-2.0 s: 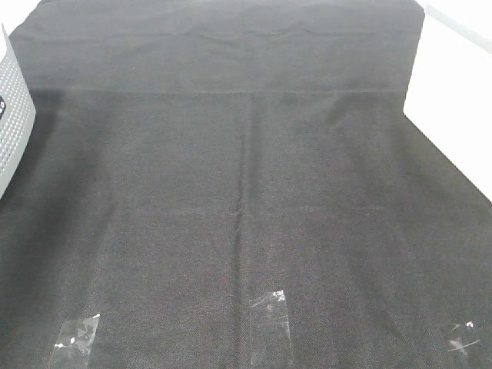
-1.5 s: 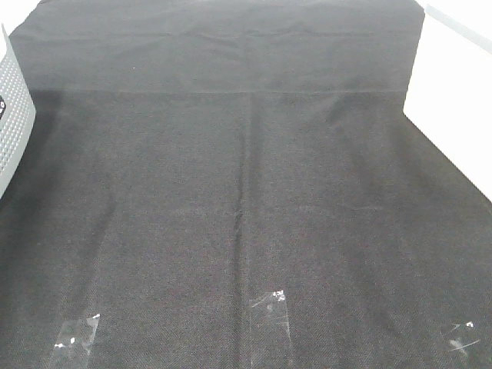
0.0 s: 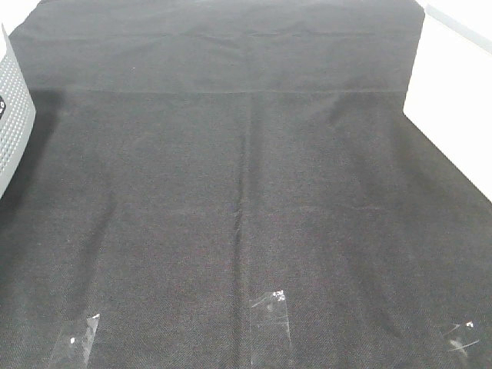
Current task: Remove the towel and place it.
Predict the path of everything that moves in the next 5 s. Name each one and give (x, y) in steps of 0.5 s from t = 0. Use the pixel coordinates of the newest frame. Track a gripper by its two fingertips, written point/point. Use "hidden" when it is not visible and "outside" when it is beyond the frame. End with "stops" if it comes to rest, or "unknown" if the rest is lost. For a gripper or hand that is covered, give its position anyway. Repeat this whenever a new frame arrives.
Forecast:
blue towel: hidden hidden hidden hidden hidden hidden (19, 56) (33, 60) (49, 54) (76, 56) (91, 59)
right gripper: outside outside outside outside outside outside outside outside outside (316, 71)/(353, 33) (237, 60)/(259, 27)

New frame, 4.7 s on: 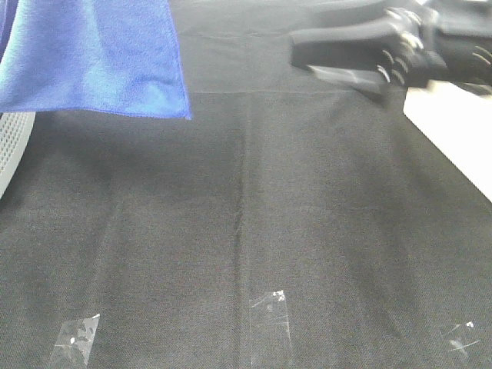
blue towel: (91, 58) (92, 60) (92, 57) (92, 55) (93, 55) (93, 56) (95, 58) (111, 61) (151, 68) (182, 79) (209, 72)
right gripper: (291, 49)/(314, 17) (191, 69)/(212, 35) (180, 91)/(199, 62) (161, 83)/(180, 55) (149, 78)/(163, 56) (143, 78)/(150, 68) (145, 87)/(148, 83) (174, 95)/(176, 92) (218, 91)/(220, 88) outside outside

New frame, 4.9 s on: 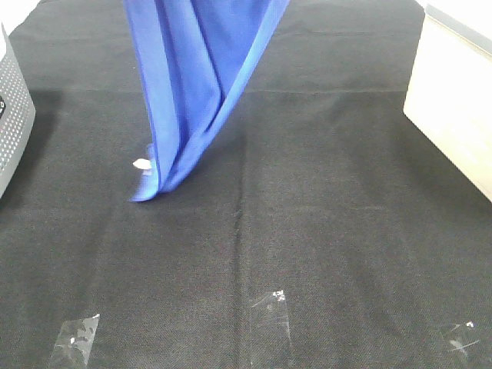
blue towel: (196, 74) (244, 66) (222, 63) (220, 56) (233, 53) (239, 56) (232, 56) (226, 60) (221, 71) (217, 81) (223, 129)
right gripper: outside outside outside outside outside outside outside outside outside (381, 58)/(377, 55) (396, 119)/(392, 115)

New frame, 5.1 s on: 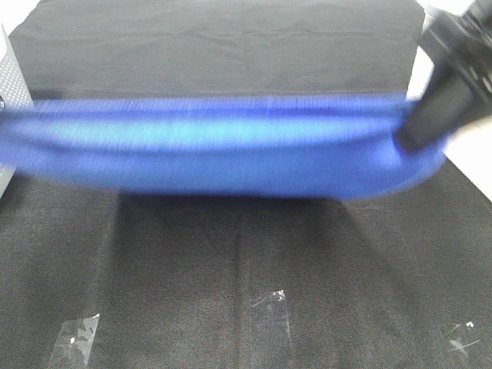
blue towel: (227, 146) (231, 202) (231, 260) (231, 266) (233, 265) stops
right gripper: (403, 144)/(398, 139) (429, 236)/(423, 230) (449, 342)/(444, 335) outside outside outside outside outside outside outside outside

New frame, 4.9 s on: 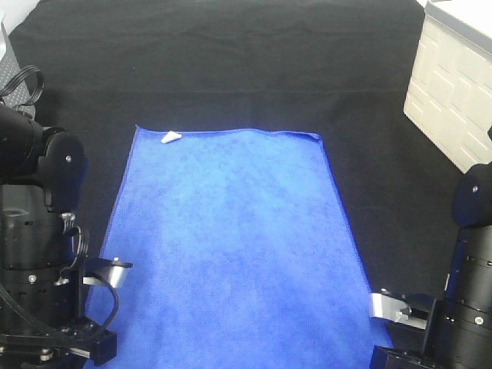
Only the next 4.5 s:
left gripper: outside outside outside outside outside (73, 275)/(4, 283) (46, 205)/(1, 208) (92, 145)/(34, 142) (136, 123)/(84, 120) (142, 128)/(95, 130)
right gripper: outside outside outside outside outside (470, 234)/(414, 223) (468, 148)/(421, 132) (446, 120)/(396, 106) (409, 101)/(364, 91) (379, 112)/(340, 101)

